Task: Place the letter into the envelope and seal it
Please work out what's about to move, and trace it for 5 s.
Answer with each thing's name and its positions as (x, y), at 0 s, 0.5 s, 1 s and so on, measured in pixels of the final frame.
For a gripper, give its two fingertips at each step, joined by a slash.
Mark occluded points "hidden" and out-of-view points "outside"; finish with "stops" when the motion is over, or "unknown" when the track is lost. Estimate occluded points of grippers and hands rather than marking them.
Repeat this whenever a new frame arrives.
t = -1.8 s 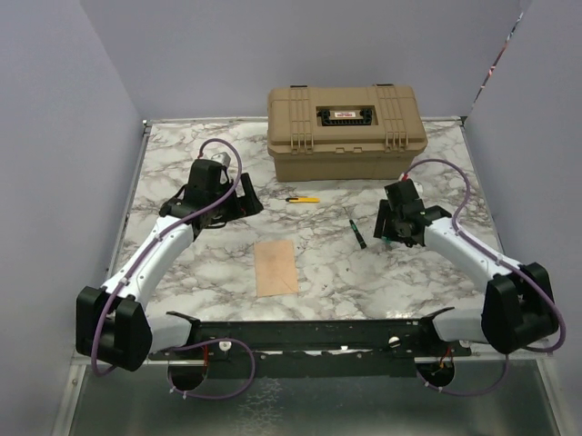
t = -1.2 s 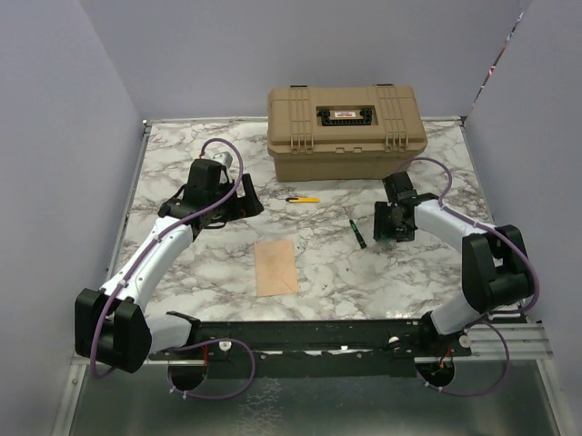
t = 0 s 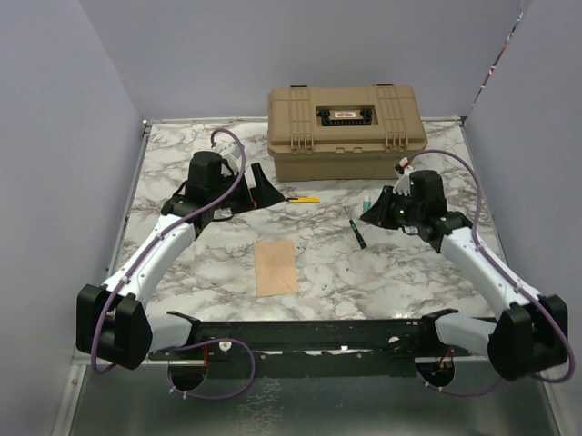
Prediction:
green and white glue stick: (366, 206) (342, 200) (339, 203) (339, 196) (335, 197) (334, 196) (333, 194) (331, 191) (320, 174) (309, 158) (308, 155)
robot's left gripper: (262, 202)/(284, 198) (318, 191)/(330, 192) (328, 193)/(338, 193) (328, 191)/(338, 194) (341, 197)/(341, 197) (339, 191)/(340, 191) (340, 189)/(340, 189) (337, 189)/(340, 189) (335, 187)/(336, 187) (316, 154)/(317, 153) (316, 155)/(317, 153)
robot's right gripper: (364, 218)/(366, 218) (338, 214)/(339, 214) (335, 215)/(336, 215) (333, 210)/(334, 210) (331, 212)/(331, 212) (332, 219)/(332, 218) (330, 214)/(330, 212) (329, 211)/(328, 211) (325, 203)/(326, 202) (314, 167)/(318, 165) (304, 171)/(323, 167)

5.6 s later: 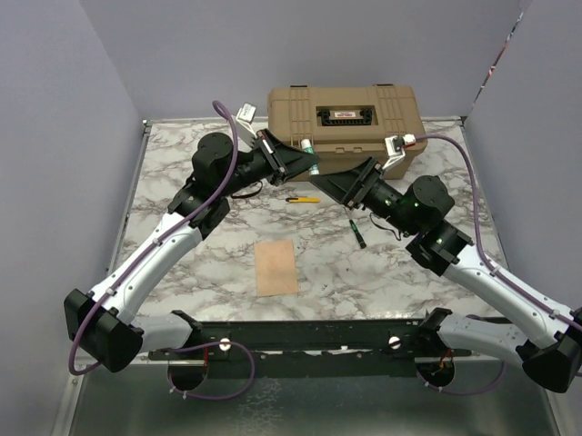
green and white glue stick: (310, 157) (313, 161) (306, 152) (296, 144) (303, 153) (305, 175) (308, 178) (303, 174) (290, 162) (283, 156) (299, 180)
robot's left gripper: (318, 159)/(319, 158) (320, 163)/(321, 162) (314, 155)/(315, 154) (305, 144)/(306, 143) (308, 152)/(309, 151) (311, 176)/(312, 177) (314, 180)/(315, 181) (313, 174)/(313, 175) (297, 152)/(298, 151) (279, 152)/(281, 151) (309, 188)/(310, 189)
robot's right gripper: (311, 176)/(316, 179) (309, 175)/(312, 178) (308, 168)/(309, 168) (307, 154)/(309, 153) (305, 176)/(330, 171) (306, 208)/(322, 201) (302, 194)/(308, 190) (298, 189)/(298, 189) (297, 164)/(299, 163) (313, 186)/(336, 179) (379, 224)/(399, 233)

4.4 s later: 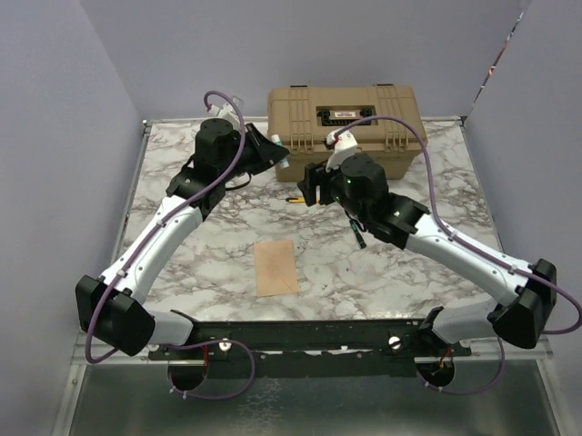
green and white glue stick: (280, 152) (296, 175) (307, 193) (307, 194) (307, 194) (307, 194) (309, 195) (313, 198) (319, 199) (320, 202) (319, 203)
clear glue stick cap: hidden hidden hidden (389, 230) (389, 230) (389, 231) (371, 208) (342, 190) (332, 191) (326, 195) (326, 196)
robot's left gripper: (285, 151)/(286, 151) (305, 182)/(306, 182) (313, 196)/(314, 197) (313, 196)/(314, 197) (313, 196)/(314, 197) (313, 197)/(314, 198) (314, 198)/(315, 199) (320, 204)/(320, 205) (326, 204)/(326, 205) (326, 207)/(326, 208) (325, 209)/(325, 211)
robot's right gripper: (301, 181)/(323, 172) (374, 214)/(395, 222) (383, 234)/(399, 241) (389, 226)/(401, 230) (388, 224)/(397, 227) (390, 230)/(394, 231) (373, 204)/(374, 204) (346, 187)/(346, 188) (335, 192)/(335, 193) (329, 194)/(329, 195) (330, 195)/(330, 195)

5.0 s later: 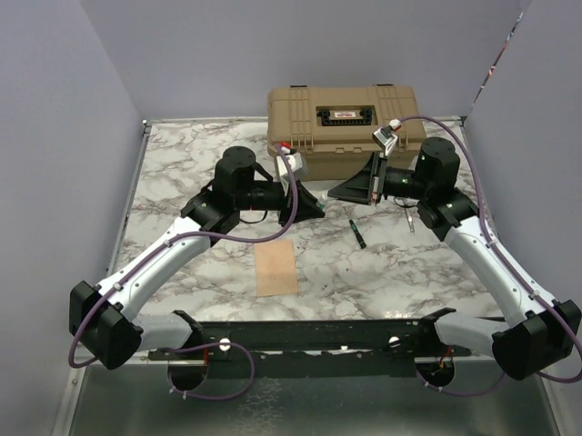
green and white glue stick: (319, 203) (320, 206) (322, 208) (323, 209) (324, 210) (325, 213) (322, 220) (320, 227) (312, 241) (309, 241) (311, 235)
clear glue stick cap: (326, 196) (326, 198) (327, 202) (328, 204) (329, 205) (330, 208) (328, 216) (326, 224) (317, 237) (314, 238) (315, 228)
robot's left gripper: (325, 209)/(325, 211) (325, 212)/(325, 213) (326, 213)/(326, 214) (328, 216)/(328, 217) (328, 218)/(328, 219) (329, 220)/(329, 222) (329, 225)/(330, 227) (325, 230)/(325, 232) (316, 244)/(316, 246) (313, 242)/(314, 244) (317, 238)/(318, 239)
robot's right gripper: (330, 195)/(330, 195) (329, 197)/(329, 197) (328, 197)/(329, 198) (330, 200)/(331, 200) (329, 201)/(330, 202) (329, 204)/(331, 204) (330, 213)/(331, 214) (324, 222)/(325, 222) (315, 237)/(316, 237) (306, 235)/(315, 238) (312, 216)/(327, 225)

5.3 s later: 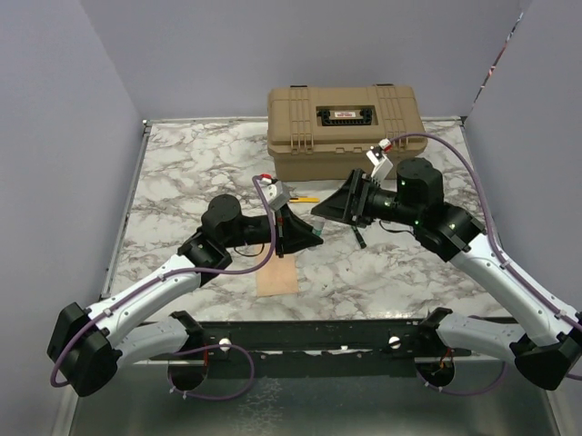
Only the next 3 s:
green and white glue stick: (316, 233) (318, 231) (310, 241) (306, 248) stops
clear glue stick cap: (319, 223) (320, 223) (310, 243) (307, 257) stops
robot's left gripper: (322, 237)/(323, 238) (324, 236)/(325, 238) (312, 243)/(314, 243) (307, 247)/(312, 246) (293, 242)/(316, 237) (242, 206)/(276, 201) (153, 201)/(192, 192)
robot's right gripper: (313, 211)/(325, 215) (315, 213)/(319, 213) (338, 208)/(351, 215) (353, 225)/(366, 234) (359, 235)/(376, 245) (388, 221)/(419, 238) (412, 205)/(447, 222)

